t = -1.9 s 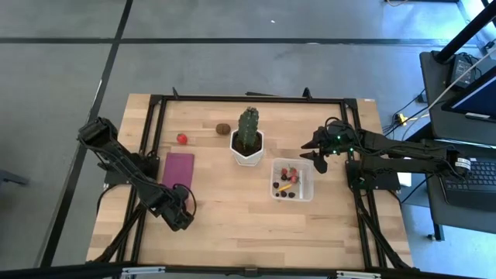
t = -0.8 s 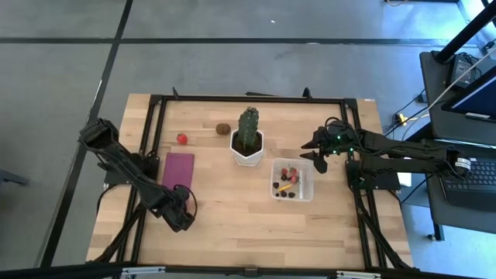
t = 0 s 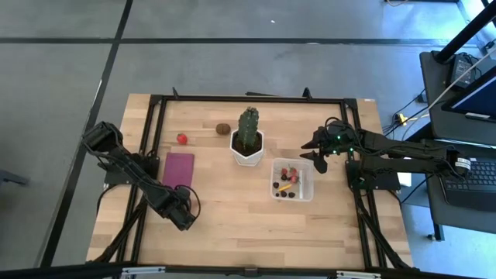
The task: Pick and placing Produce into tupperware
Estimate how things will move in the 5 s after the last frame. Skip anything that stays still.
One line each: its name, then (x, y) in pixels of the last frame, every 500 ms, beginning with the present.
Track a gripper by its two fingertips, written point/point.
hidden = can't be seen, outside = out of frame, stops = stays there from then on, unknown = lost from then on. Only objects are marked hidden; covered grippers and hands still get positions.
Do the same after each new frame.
orange fruit: hidden hidden (235, 205) (267, 177) (288, 178) (288, 181) (287, 182) stops
robot's left gripper: (172, 211)/(184, 219) (184, 215)/(192, 223) (238, 203)/(241, 212) (270, 171)/(273, 183) (291, 172)/(295, 185) (287, 174)/(291, 185) (286, 173)/(290, 185) (286, 173)/(290, 185) (286, 174)/(290, 187) (287, 171)/(289, 187) (240, 155)/(246, 171)

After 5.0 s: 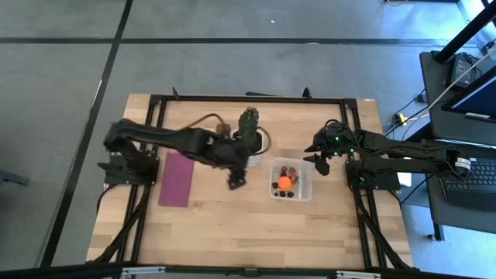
robot's left gripper: (240, 155)/(246, 171) (213, 145)/(219, 163) (209, 145)/(215, 162) (195, 124)/(205, 137) (172, 99)/(189, 102) (161, 125)/(176, 122) (173, 132)/(187, 129) (175, 139)/(188, 135) stops

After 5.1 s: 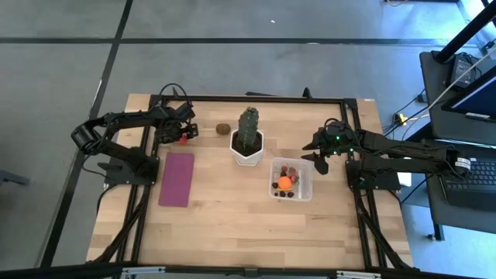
large red strawberry: (182, 139) (182, 139) (184, 141) (189, 145) (207, 159) (231, 172) (252, 176) (285, 178) (292, 177) stops
robot's left gripper: (176, 140)/(189, 138) (175, 140)/(188, 137) (177, 140)/(187, 138) (181, 142)/(189, 141) (209, 160)/(212, 162) (234, 174)/(231, 182) (255, 173)/(257, 182) (287, 172)/(292, 181) stops

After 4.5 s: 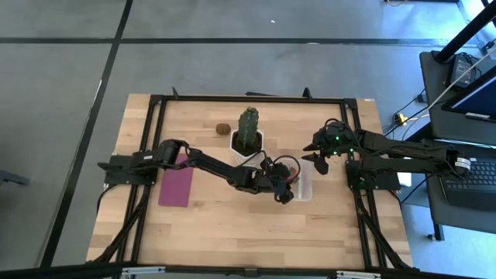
robot's left gripper: (288, 171)/(293, 179) (288, 170)/(293, 179) (295, 171)/(300, 184) (262, 170)/(265, 185) (223, 165)/(226, 180) (221, 164)/(225, 180) (219, 159)/(224, 179) (212, 141)/(220, 160) (205, 111)/(216, 128) (213, 109)/(219, 126) (214, 113)/(218, 130)

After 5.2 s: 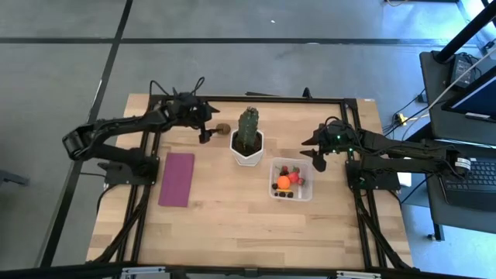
robot's left gripper: (220, 112)/(222, 128) (226, 121)/(226, 136) (225, 122)/(225, 137) (224, 123)/(225, 138) (223, 122)/(225, 137) (223, 122)/(225, 137) (223, 122)/(225, 137) (222, 121)/(225, 135) (223, 123)/(226, 135) stops

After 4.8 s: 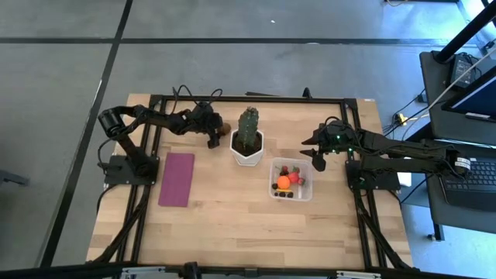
brown kiwi: (225, 129) (219, 138) (238, 161) (257, 184) (277, 180) (297, 170) (295, 177) stops
robot's left gripper: (223, 124)/(225, 134) (218, 133)/(221, 142) (219, 172)/(220, 181) (250, 177)/(251, 191) (287, 172)/(291, 185) (294, 164)/(299, 176) (291, 171)/(296, 181) (291, 172)/(296, 183) (291, 172)/(296, 183) (293, 172)/(298, 186) (291, 168)/(294, 183)

